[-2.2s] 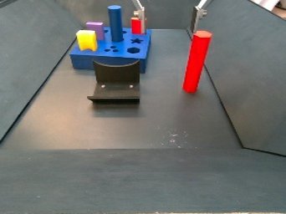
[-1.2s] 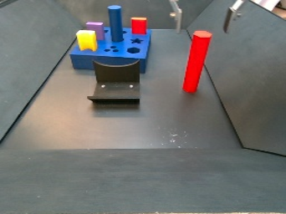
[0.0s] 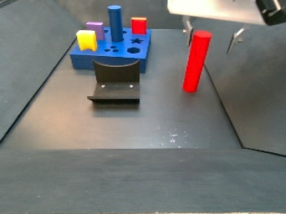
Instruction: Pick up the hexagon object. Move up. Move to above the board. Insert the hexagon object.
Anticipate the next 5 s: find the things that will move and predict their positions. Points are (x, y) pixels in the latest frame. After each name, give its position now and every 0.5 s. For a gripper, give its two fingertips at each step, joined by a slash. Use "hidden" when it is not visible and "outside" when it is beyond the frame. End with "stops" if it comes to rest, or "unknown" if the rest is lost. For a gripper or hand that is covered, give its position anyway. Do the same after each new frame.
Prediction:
red hexagonal peg: (197, 61) (197, 61) (199, 61) (198, 59) (199, 53) (203, 38) (207, 19) (213, 4) (211, 0) (196, 0) hidden
gripper: (190, 45)/(225, 52) (185, 52)/(219, 58) (193, 53)/(208, 55) (191, 51)/(207, 53) (192, 44)/(208, 47) (196, 27)/(213, 30) (201, 7)/(219, 10) outside outside outside outside

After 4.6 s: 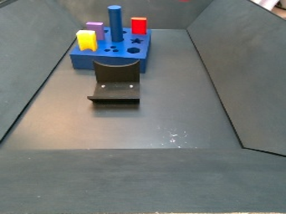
red hexagonal peg: (192, 0) hidden hidden hidden (137, 13) (132, 20) (131, 22) (131, 23) (132, 23) (132, 24) (133, 27)
gripper: outside outside outside outside (131, 2)/(145, 3) (126, 11)/(139, 13) (124, 12)/(137, 13) (123, 13)/(136, 14) (124, 13)/(138, 14) (125, 14)/(138, 14) (126, 17)/(139, 17)

